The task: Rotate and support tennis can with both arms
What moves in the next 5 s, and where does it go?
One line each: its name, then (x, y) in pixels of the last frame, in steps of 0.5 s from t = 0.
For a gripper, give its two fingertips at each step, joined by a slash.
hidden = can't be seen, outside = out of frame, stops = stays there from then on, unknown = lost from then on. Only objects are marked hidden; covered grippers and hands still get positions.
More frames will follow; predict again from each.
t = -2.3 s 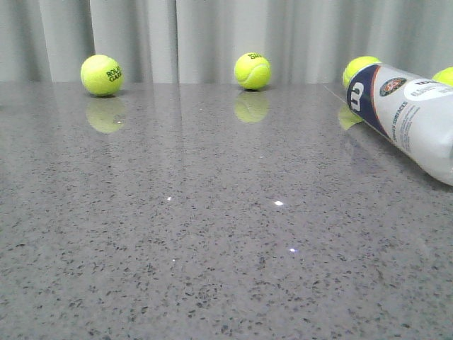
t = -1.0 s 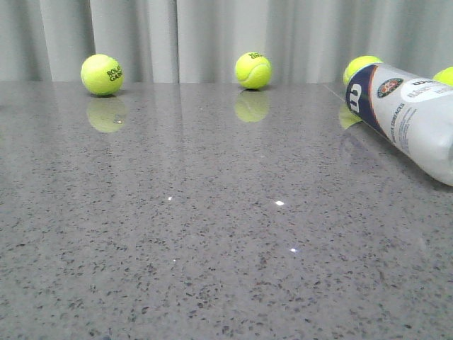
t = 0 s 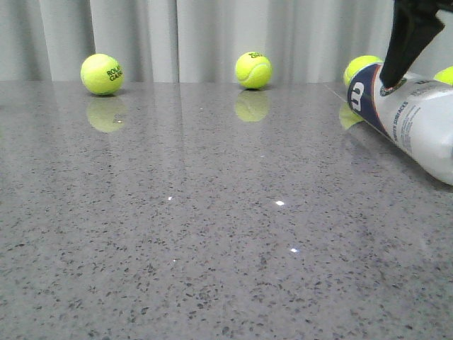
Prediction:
white and blue tennis ball can: (414, 119) (402, 86) (350, 89) (271, 115) (272, 125) (273, 128) (279, 151) (286, 182) (288, 231) (290, 241) (291, 219)
robot's right gripper: (391, 69)/(452, 83) (370, 110)/(417, 120) (292, 54)/(317, 50) (255, 138)/(253, 117) (258, 151)/(256, 128) (259, 99)/(255, 79) (257, 23)/(257, 23) outside outside outside outside

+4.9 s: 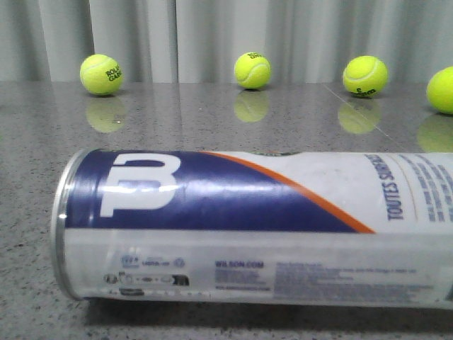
white and blue tennis ball can: (292, 229) (289, 182) (278, 146) (277, 143) (280, 110) (249, 22) (182, 31) (150, 45) (141, 43) (147, 44) (156, 46)
robot's left gripper: outside outside outside (74, 99)/(100, 49) (208, 67)/(210, 61) outside outside outside outside outside outside

